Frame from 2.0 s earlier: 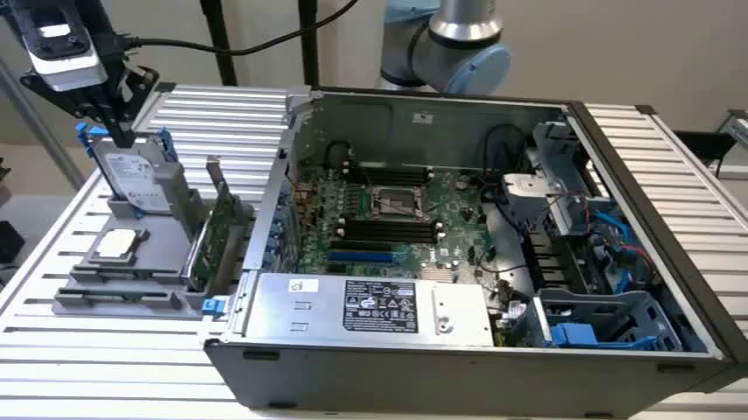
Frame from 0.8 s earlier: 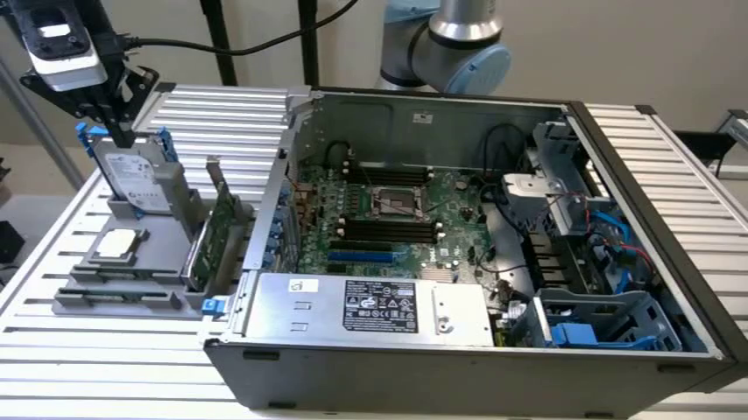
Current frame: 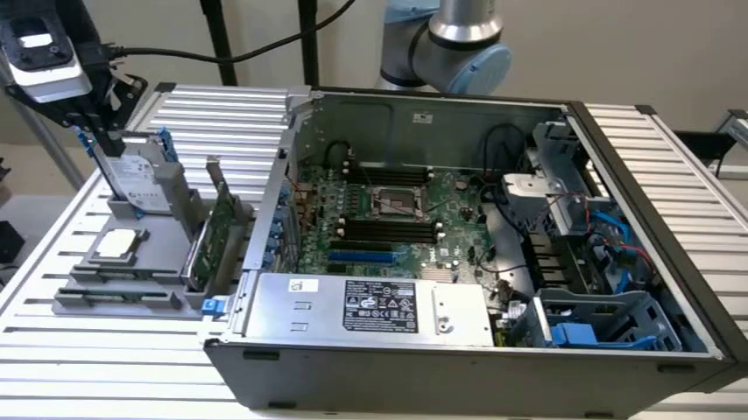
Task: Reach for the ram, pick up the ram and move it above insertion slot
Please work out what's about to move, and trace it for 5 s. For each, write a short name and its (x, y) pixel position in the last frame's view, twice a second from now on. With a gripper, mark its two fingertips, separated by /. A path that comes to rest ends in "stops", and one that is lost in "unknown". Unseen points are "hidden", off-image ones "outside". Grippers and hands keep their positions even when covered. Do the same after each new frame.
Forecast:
gripper: (125, 151)/(124, 151) (112, 162)/(111, 162) (100, 173)/(99, 173) (88, 182)/(87, 182) (78, 192)/(77, 192) (75, 195)/(74, 195) (75, 195)/(74, 195) (75, 195)/(74, 195) (77, 196)/(77, 196) stops

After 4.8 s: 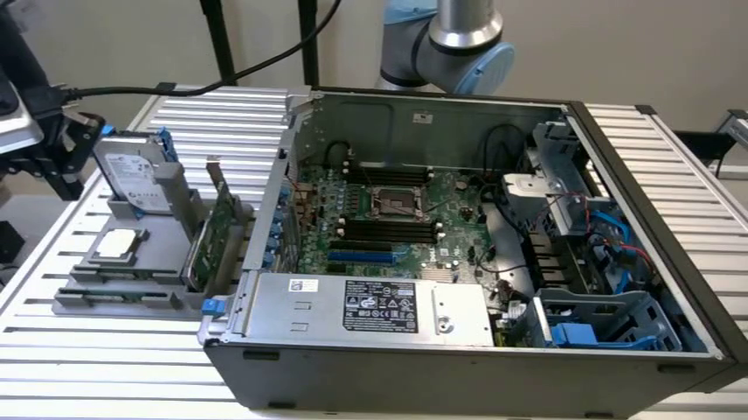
gripper: (81, 196)/(81, 196) (82, 198)/(81, 198) (82, 199)/(81, 199) (82, 201)/(81, 201) (82, 202)/(81, 203) (82, 204)/(82, 204) (83, 206)/(82, 206) (83, 208)/(82, 208) stops

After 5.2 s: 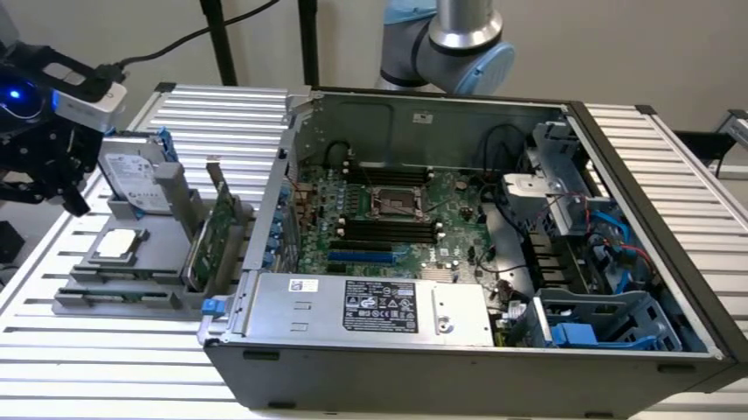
gripper: (84, 213)/(84, 214) (84, 215)/(84, 215) (85, 217)/(85, 217) (86, 218)/(85, 219) (86, 220)/(86, 220) (87, 221)/(87, 221) (88, 222)/(87, 222) (90, 218)/(85, 226) (93, 213)/(81, 232) (94, 221)/(82, 240) (96, 229)/(85, 248)

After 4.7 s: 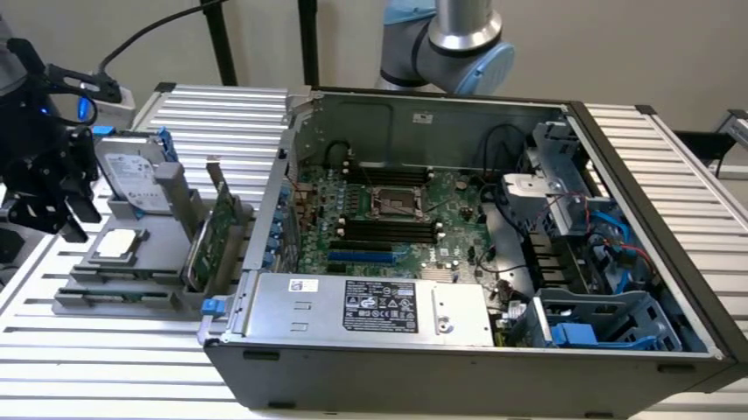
gripper: (95, 225)/(83, 244) (97, 232)/(86, 251) (100, 237)/(89, 256) (103, 244)/(92, 263) (104, 253)/(94, 273) (106, 263)/(96, 283) (109, 272)/(99, 292) (113, 278)/(103, 298) (117, 283)/(108, 304) (121, 288)/(112, 308) (124, 293)/(115, 313)

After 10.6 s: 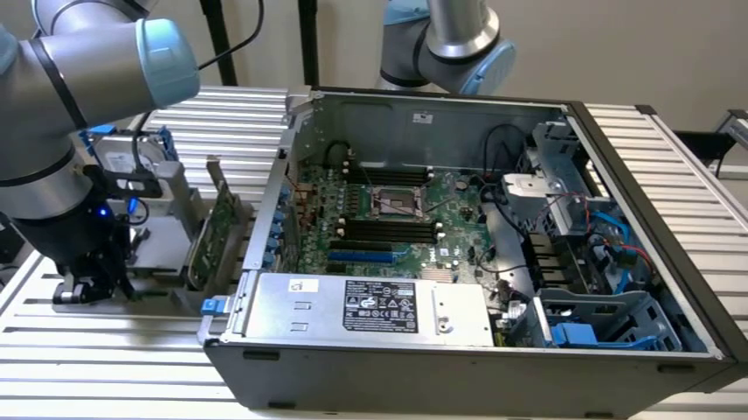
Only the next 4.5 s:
green RAM stick: (116, 299) (115, 297) (114, 295) (111, 291) (106, 283) (101, 274) (100, 262) (99, 251) (97, 239) (107, 225)
gripper: (124, 305)/(123, 307) (123, 305)/(123, 307) (123, 303)/(122, 305) (120, 299)/(119, 301) (116, 292)/(115, 294) (111, 281)/(110, 283) (108, 269)/(107, 271) (108, 255)/(107, 258) (114, 242)/(113, 244) (127, 228)/(126, 231)

